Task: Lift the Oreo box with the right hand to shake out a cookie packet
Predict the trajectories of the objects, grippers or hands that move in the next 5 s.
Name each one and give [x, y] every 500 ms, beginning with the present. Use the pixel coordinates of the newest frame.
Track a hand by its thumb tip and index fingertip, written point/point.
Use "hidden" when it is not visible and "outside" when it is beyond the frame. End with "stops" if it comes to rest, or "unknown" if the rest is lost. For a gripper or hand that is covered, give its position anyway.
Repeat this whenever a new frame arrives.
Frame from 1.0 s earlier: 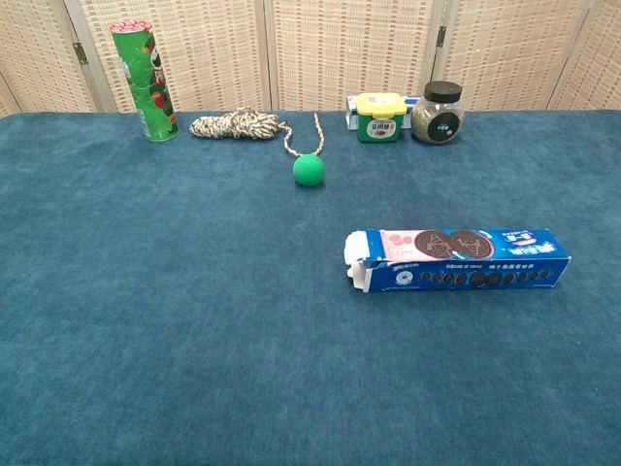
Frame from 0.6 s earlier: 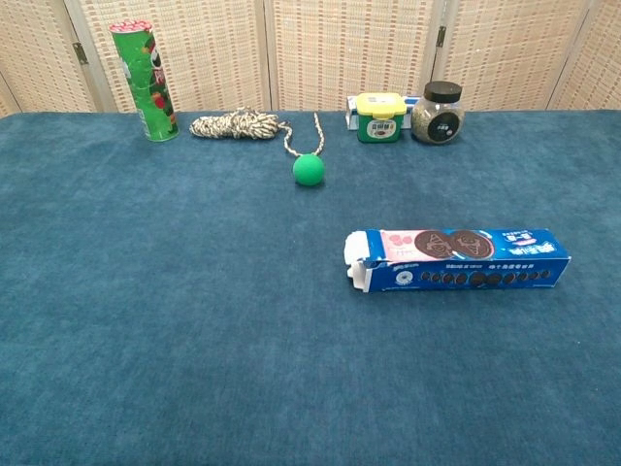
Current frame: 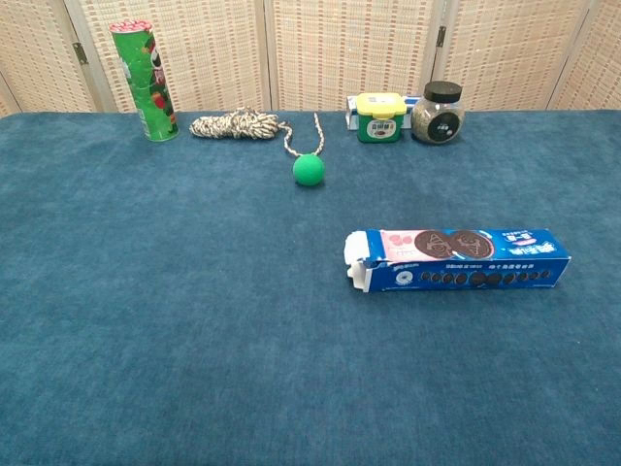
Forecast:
blue and pink Oreo box: [459, 259] [459, 259] [459, 259] [460, 257] [466, 244] [511, 194] [554, 141] [589, 114] [575, 115] [504, 150] [452, 216]
shiny blue cookie packet: hidden hidden hidden hidden hidden hidden hidden [502, 192] [514, 205] stops
right robot hand: outside [609, 266]/[555, 200] [572, 271]/[532, 218] [559, 269]/[531, 225] [563, 244]/[538, 205] [608, 163]/[586, 127] outside outside outside outside [563, 214]/[538, 161]

